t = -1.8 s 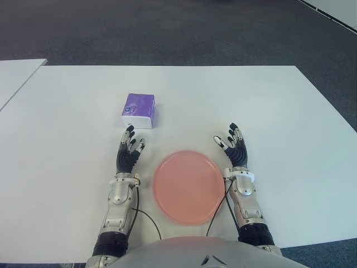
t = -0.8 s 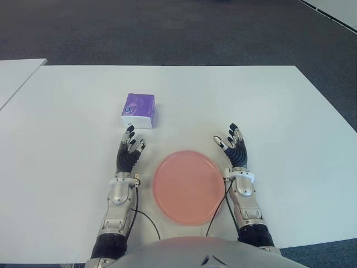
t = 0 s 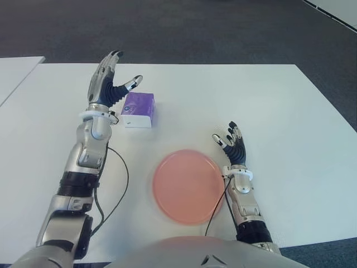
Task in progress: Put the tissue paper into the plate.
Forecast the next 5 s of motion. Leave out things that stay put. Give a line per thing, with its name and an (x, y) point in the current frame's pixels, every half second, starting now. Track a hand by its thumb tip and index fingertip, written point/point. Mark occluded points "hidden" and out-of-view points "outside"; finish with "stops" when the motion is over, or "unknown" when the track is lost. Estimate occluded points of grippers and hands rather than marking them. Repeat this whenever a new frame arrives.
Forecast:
purple tissue pack: (138, 111) (138, 111) (138, 111) (136, 110) (134, 109) (132, 109) (124, 108) stops
left robot hand: (141, 77)/(122, 53) (152, 78)/(134, 55) (163, 86)/(151, 68) (163, 100)/(156, 85) (160, 115)/(157, 103) (158, 119)/(155, 109) (150, 105)/(148, 91) (153, 102)/(156, 82) (145, 102)/(154, 58) (139, 102)/(147, 52) (136, 109)/(132, 78)

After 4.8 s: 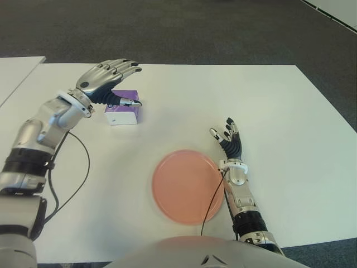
purple tissue pack: (122, 108) (123, 108) (129, 107) (131, 106) (133, 109) (139, 116) (144, 124) (143, 148) (144, 154) (144, 151) (144, 151)
left robot hand: (141, 104)/(141, 69) (127, 116)/(119, 92) (136, 122)/(127, 100) (139, 120)/(129, 100) (140, 123)/(132, 102) (143, 131)/(137, 109) (144, 140)/(143, 116) (136, 165)/(142, 137) (136, 171)/(143, 143) (137, 169)/(145, 140) (138, 169)/(150, 137)

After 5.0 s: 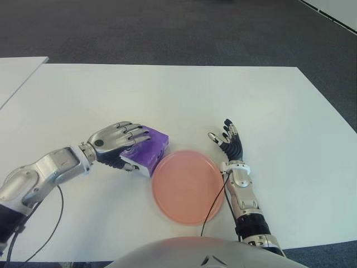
left robot hand: (138, 169)/(150, 137) (139, 175)/(156, 139) (138, 170)/(153, 131) (132, 161)/(145, 121) (132, 161)/(142, 123) (134, 162)/(142, 128) (136, 166)/(146, 133) (138, 171)/(150, 138) (140, 177)/(153, 142) (140, 184)/(156, 147) (141, 182)/(156, 145)

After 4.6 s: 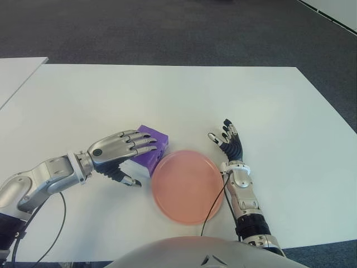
left robot hand: (141, 185)/(157, 148) (141, 181)/(156, 145) (141, 177)/(155, 142) (142, 173)/(155, 138) (143, 170)/(156, 136) (145, 169)/(158, 135) (146, 171)/(158, 137) (146, 173)/(158, 140) (145, 176)/(159, 143) (145, 178)/(159, 146) (146, 179)/(160, 147)

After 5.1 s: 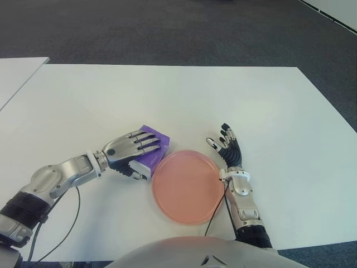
purple tissue pack: (148, 151) (149, 151) (150, 149) (150, 147) (152, 144) (154, 142) (156, 140) (154, 139) (152, 140) (153, 140) (153, 136)
left robot hand: (147, 179)/(160, 147) (148, 178)/(161, 146) (149, 176)/(161, 145) (151, 173)/(161, 141) (153, 171)/(163, 138) (155, 167)/(164, 138) (157, 164)/(166, 138) (160, 161)/(165, 136) (161, 160)/(165, 137) (163, 159)/(166, 137) (166, 154)/(167, 132)
right robot hand: (207, 139)/(224, 124) (207, 140)/(224, 124) (207, 140)/(224, 125) (208, 141)/(225, 126) stops

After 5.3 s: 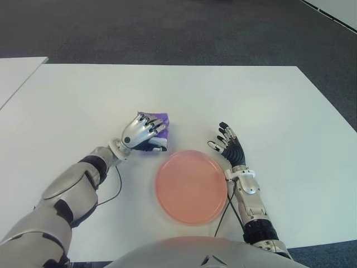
purple tissue pack: (152, 132) (147, 112) (148, 93) (159, 94) (173, 100) (179, 127) (180, 151) (175, 161) (173, 169) (177, 172) (189, 175)
left robot hand: (166, 149)/(166, 126) (165, 128)/(160, 103) (166, 111)/(161, 83) (176, 114)/(172, 84) (188, 123)/(185, 89) (187, 153)/(191, 116) (184, 180)/(194, 140) (181, 191)/(192, 152) (180, 199)/(192, 162) (186, 198)/(196, 164) (199, 200)/(206, 169)
right robot hand: (209, 142)/(221, 123) (208, 142)/(221, 122) (207, 141)/(220, 122) (207, 141)/(220, 121) (206, 140)/(220, 121) (205, 140)/(219, 122) stops

